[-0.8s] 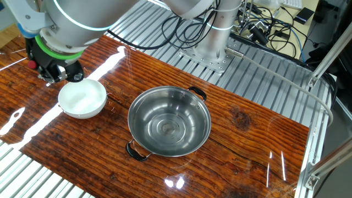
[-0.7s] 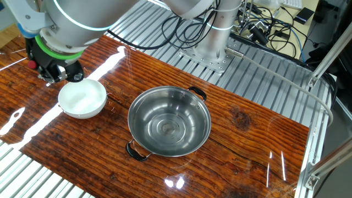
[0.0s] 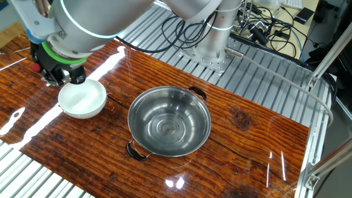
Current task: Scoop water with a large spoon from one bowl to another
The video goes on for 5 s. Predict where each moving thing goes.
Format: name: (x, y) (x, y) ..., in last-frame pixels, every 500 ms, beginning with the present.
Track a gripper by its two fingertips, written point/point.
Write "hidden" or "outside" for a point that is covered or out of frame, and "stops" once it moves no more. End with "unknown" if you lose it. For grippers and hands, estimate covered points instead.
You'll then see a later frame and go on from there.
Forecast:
black ladle with red-tipped handle: (60, 73) (61, 74) (61, 75) (62, 76) (63, 76) (66, 77) (69, 78) (69, 79) (67, 79) (67, 79) (70, 80)
robot gripper: (63, 83)/(60, 74) (64, 85)/(61, 76) (65, 87)/(61, 77) (67, 89)/(63, 79) (68, 90)/(64, 80) (71, 91)/(67, 81) (73, 92)/(69, 82) (72, 92)/(68, 82) (70, 92)/(67, 82) stops

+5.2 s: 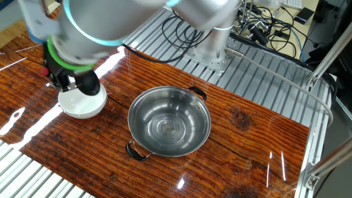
black ladle with red-tipped handle: (71, 79) (84, 82) (112, 79) (136, 95) (146, 100) (154, 100) (157, 98) (161, 96) (156, 105) (151, 120) (151, 122)
robot gripper: (68, 90)/(66, 80) (67, 87)/(69, 79) (88, 85)/(90, 76) (117, 94)/(119, 85) (128, 99)/(130, 90) (139, 99)/(141, 91) (142, 97)/(144, 89) (145, 94)/(147, 86) (145, 94)/(148, 85) stops

